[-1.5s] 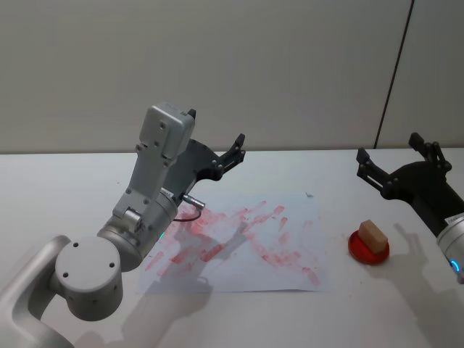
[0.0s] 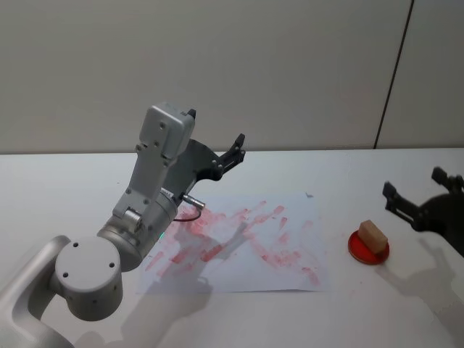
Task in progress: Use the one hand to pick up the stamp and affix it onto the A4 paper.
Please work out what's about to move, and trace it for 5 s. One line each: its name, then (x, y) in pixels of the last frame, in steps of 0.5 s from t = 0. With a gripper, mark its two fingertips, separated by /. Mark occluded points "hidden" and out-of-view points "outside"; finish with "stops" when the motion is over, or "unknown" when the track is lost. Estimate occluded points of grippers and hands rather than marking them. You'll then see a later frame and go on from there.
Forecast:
wooden block stamp: (373, 236) (373, 236) (373, 236) (373, 236) (373, 236) (364, 227) (344, 205) (310, 200) (283, 221) (273, 237) (276, 223)
robot's right gripper: (387, 193)/(432, 178) (384, 226)/(427, 208) (367, 241)/(406, 222) (357, 248)/(395, 228) (360, 246)/(384, 233) (368, 243)/(376, 238) (347, 216)/(356, 211) (302, 202)/(310, 196) (277, 229)/(284, 223) (269, 250)/(275, 243) (268, 234)/(275, 228)

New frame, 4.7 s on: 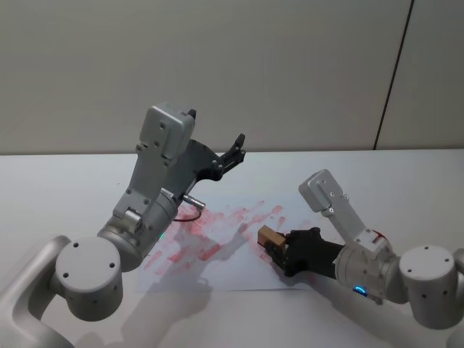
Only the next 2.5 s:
wooden block stamp: (271, 239) (282, 207) (329, 202) (375, 210) (382, 231) (379, 237)
robot's right gripper: (268, 249)/(275, 242) (275, 214)/(282, 208) (335, 193)/(343, 188) (372, 220)/(381, 215) (377, 241)/(385, 236) (372, 245)/(380, 240)

